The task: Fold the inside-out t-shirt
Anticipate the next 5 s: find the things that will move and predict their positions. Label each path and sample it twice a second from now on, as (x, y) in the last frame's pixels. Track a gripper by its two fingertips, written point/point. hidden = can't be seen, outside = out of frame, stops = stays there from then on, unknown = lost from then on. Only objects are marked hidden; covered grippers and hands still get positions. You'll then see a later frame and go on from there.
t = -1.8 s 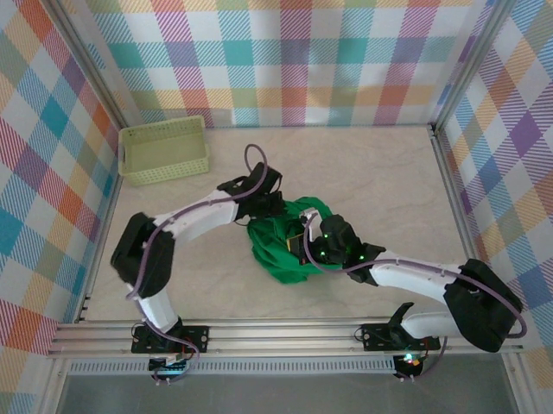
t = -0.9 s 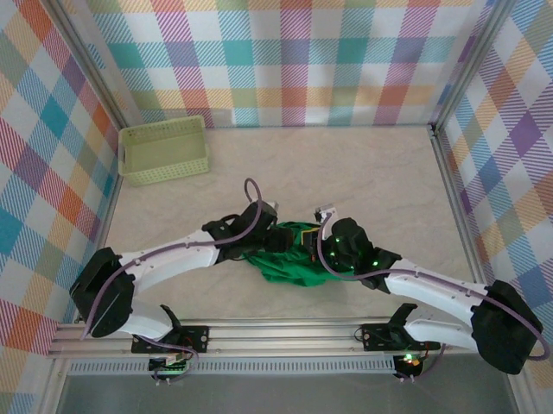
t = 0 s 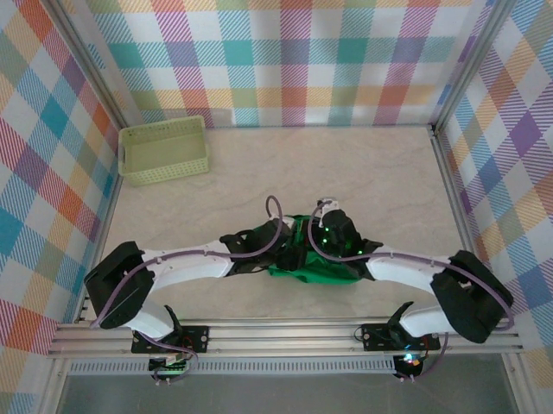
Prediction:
green t-shirt: (309, 251) (298, 228) (318, 249) (321, 254) (311, 238) (296, 236) (287, 238) (289, 239) (289, 239) (289, 239) (287, 235)
robot's left gripper: (280, 249)/(301, 255) (259, 248)/(279, 251) (250, 236)/(267, 235) (288, 240)/(304, 240) (266, 228)/(267, 227) (245, 224)/(246, 223) (248, 248)/(249, 248) (251, 248)/(251, 247) (250, 246)/(251, 246) (250, 246)/(251, 246) (239, 238)/(239, 238)
robot's right gripper: (304, 222)/(304, 222) (309, 204)/(310, 204) (318, 215)/(319, 215) (315, 227)/(316, 227) (327, 212)/(327, 211) (325, 229)/(325, 229) (316, 232)/(334, 230) (304, 229)/(317, 226) (307, 224)/(316, 222) (309, 222)/(312, 221) (310, 189)/(311, 189)

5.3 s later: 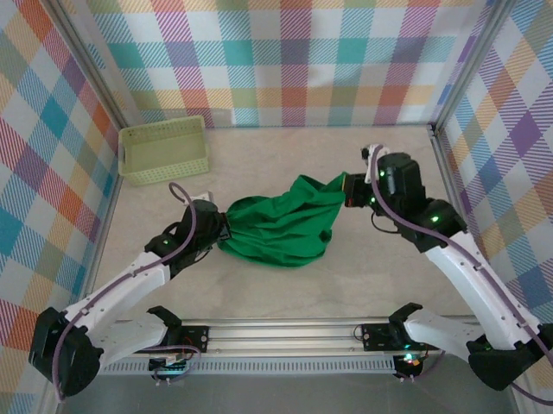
green t-shirt: (284, 224) (286, 234) (287, 235) (286, 235) (286, 229) (282, 230) (274, 244) (274, 244) (271, 245) (268, 245) (275, 242)
robot's left gripper: (223, 221)/(224, 220) (238, 235)/(238, 235) (236, 234)/(237, 234) (234, 237)/(235, 237) (228, 224)/(229, 223) (226, 197)/(227, 197) (250, 223)/(272, 229) (262, 236)/(273, 237) (259, 243)/(260, 243) (259, 245)/(259, 245) (264, 223)/(265, 223)
robot's right gripper: (345, 179)/(346, 179) (326, 231)/(343, 228) (320, 226)/(337, 224) (324, 236)/(331, 236) (340, 211)/(341, 211) (348, 206)/(348, 206) (334, 225)/(335, 225) (334, 229)/(338, 229) (306, 226)/(324, 221) (279, 238)/(288, 233) (305, 203)/(306, 203)

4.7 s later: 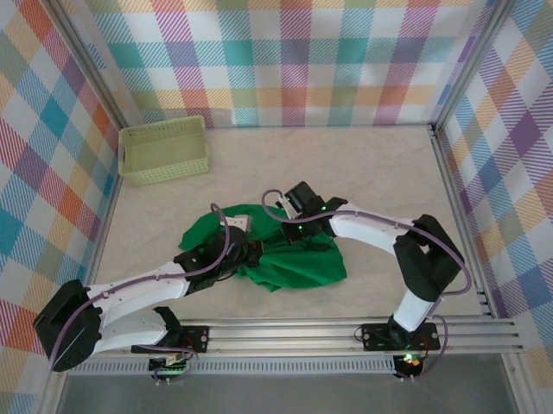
green t-shirt: (268, 245) (280, 239) (281, 242) stops
robot's left gripper: (259, 244)/(259, 244) (271, 203)/(272, 203) (267, 243)/(267, 243) (251, 237)/(265, 237) (259, 234)/(270, 234) (260, 237)/(268, 237) (262, 238)/(270, 237) (259, 237)/(272, 236) (274, 234)/(291, 235) (287, 240)/(298, 242) (285, 243)/(296, 245)
robot's right gripper: (288, 231)/(288, 230) (318, 198)/(319, 198) (308, 220)/(309, 220) (297, 213)/(307, 210) (281, 229)/(291, 227) (279, 236)/(291, 234) (284, 231)/(284, 231) (295, 234)/(296, 234) (318, 259)/(319, 259) (315, 258)/(325, 258) (315, 252)/(319, 252)

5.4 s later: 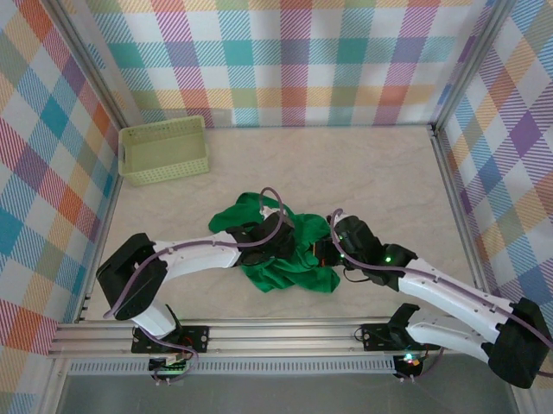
robot's left gripper: (275, 242)/(289, 244) (287, 237)/(303, 243) (294, 241)/(308, 246) (298, 240)/(302, 241) (301, 246)/(301, 246) (301, 247)/(301, 247) (280, 242)/(292, 245) (291, 247)/(303, 252) (301, 243)/(308, 246) (304, 244)/(305, 244) (312, 247)/(313, 247)
robot's right gripper: (315, 247)/(316, 247) (308, 248)/(308, 248) (312, 247)/(312, 247) (312, 247)/(313, 247) (325, 258)/(336, 258) (317, 258)/(318, 258) (310, 259)/(311, 259) (310, 254)/(311, 254) (317, 258)/(317, 258) (332, 263)/(344, 264) (325, 260)/(335, 260)

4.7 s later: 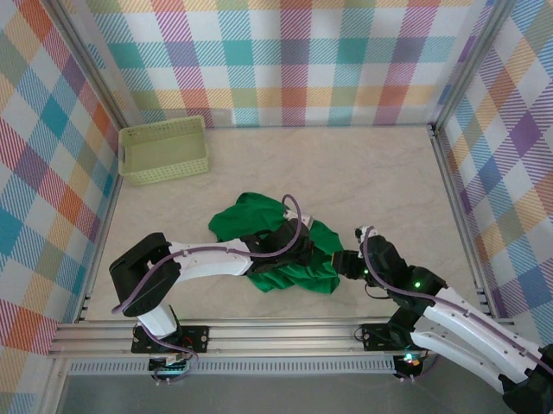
green t-shirt: (277, 244) (277, 244) (277, 244) (277, 244) (277, 244) (277, 244) (277, 244) (278, 244) (280, 244) (280, 244) (300, 228)
robot's left gripper: (309, 245)/(309, 246) (312, 247)/(313, 247) (312, 247)/(313, 247) (312, 247)/(312, 247) (312, 247)/(312, 248) (313, 243)/(313, 243) (312, 241)/(312, 241) (274, 237)/(289, 239) (200, 236)/(223, 231) (213, 242)/(225, 239) (205, 189)/(206, 189)
robot's right gripper: (334, 256)/(345, 257) (324, 262)/(334, 263) (328, 264)/(339, 264) (325, 263)/(330, 263) (325, 263)/(331, 262) (331, 254)/(332, 254) (341, 254)/(341, 254) (338, 249)/(338, 249) (355, 225)/(356, 225) (356, 226)/(357, 226) (390, 196)/(390, 196)

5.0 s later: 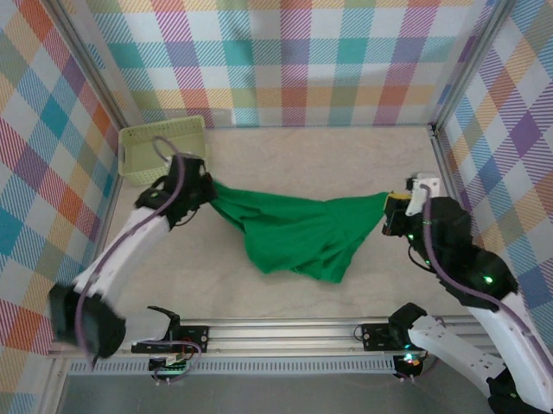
green t-shirt: (300, 228) (293, 238) (306, 241) (305, 241) (331, 205) (332, 213) (318, 229) (309, 238) stops
robot's left gripper: (205, 188)/(205, 187) (208, 230)/(216, 227) (203, 241)/(221, 235) (224, 235)/(231, 232) (206, 151)/(206, 150) (168, 145)/(169, 144) (216, 160)/(217, 160) (209, 170)/(234, 164) (222, 252)/(247, 252) (241, 259)/(257, 257) (252, 256)/(253, 256)
robot's right gripper: (390, 195)/(391, 195) (384, 202)/(385, 202) (405, 207)/(406, 207) (398, 208)/(399, 208) (438, 160)/(439, 160) (495, 144)/(496, 144) (400, 120)/(400, 120) (371, 139)/(394, 142) (362, 234)/(384, 241) (366, 259)/(384, 270) (371, 262)/(372, 262)

